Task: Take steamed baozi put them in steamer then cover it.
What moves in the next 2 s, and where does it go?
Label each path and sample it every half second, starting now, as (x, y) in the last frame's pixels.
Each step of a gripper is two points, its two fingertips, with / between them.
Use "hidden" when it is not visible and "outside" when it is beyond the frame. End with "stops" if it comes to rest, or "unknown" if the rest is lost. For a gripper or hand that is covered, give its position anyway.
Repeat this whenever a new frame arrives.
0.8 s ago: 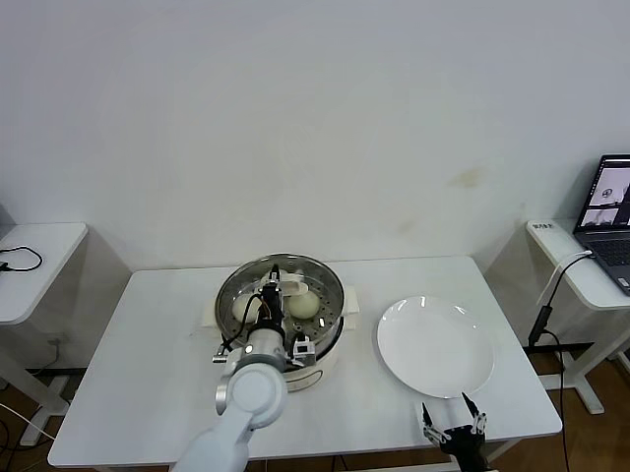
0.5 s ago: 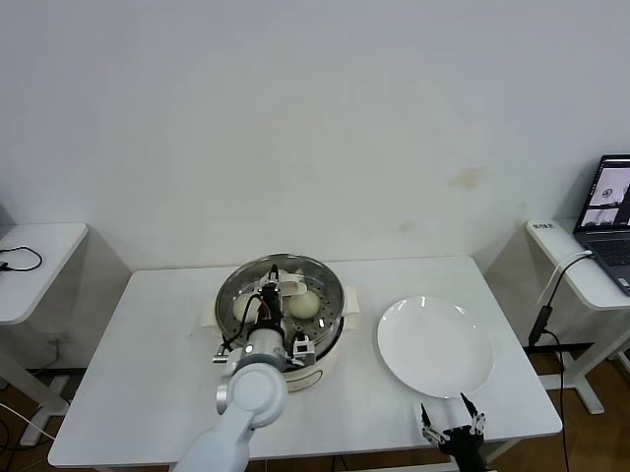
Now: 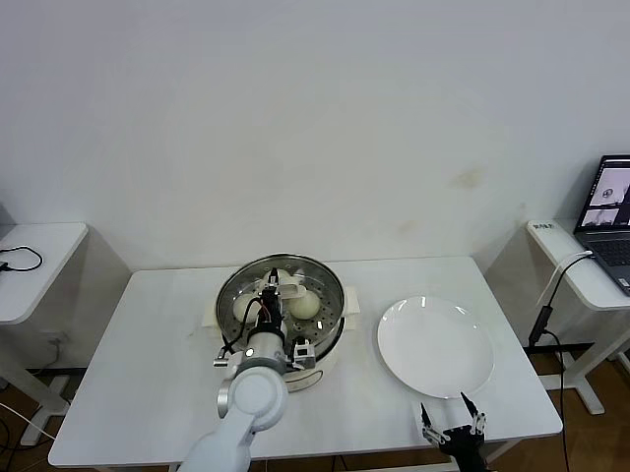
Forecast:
robot's left gripper: (275, 268)/(276, 271) (276, 265)/(278, 277) (269, 263)/(277, 292) (230, 282)/(257, 309) (144, 349)/(193, 356)
robot's right gripper: (461, 394)/(423, 404) (458, 394)/(420, 404) (459, 396)/(421, 406) (460, 391)/(421, 400) (449, 389)/(410, 401)

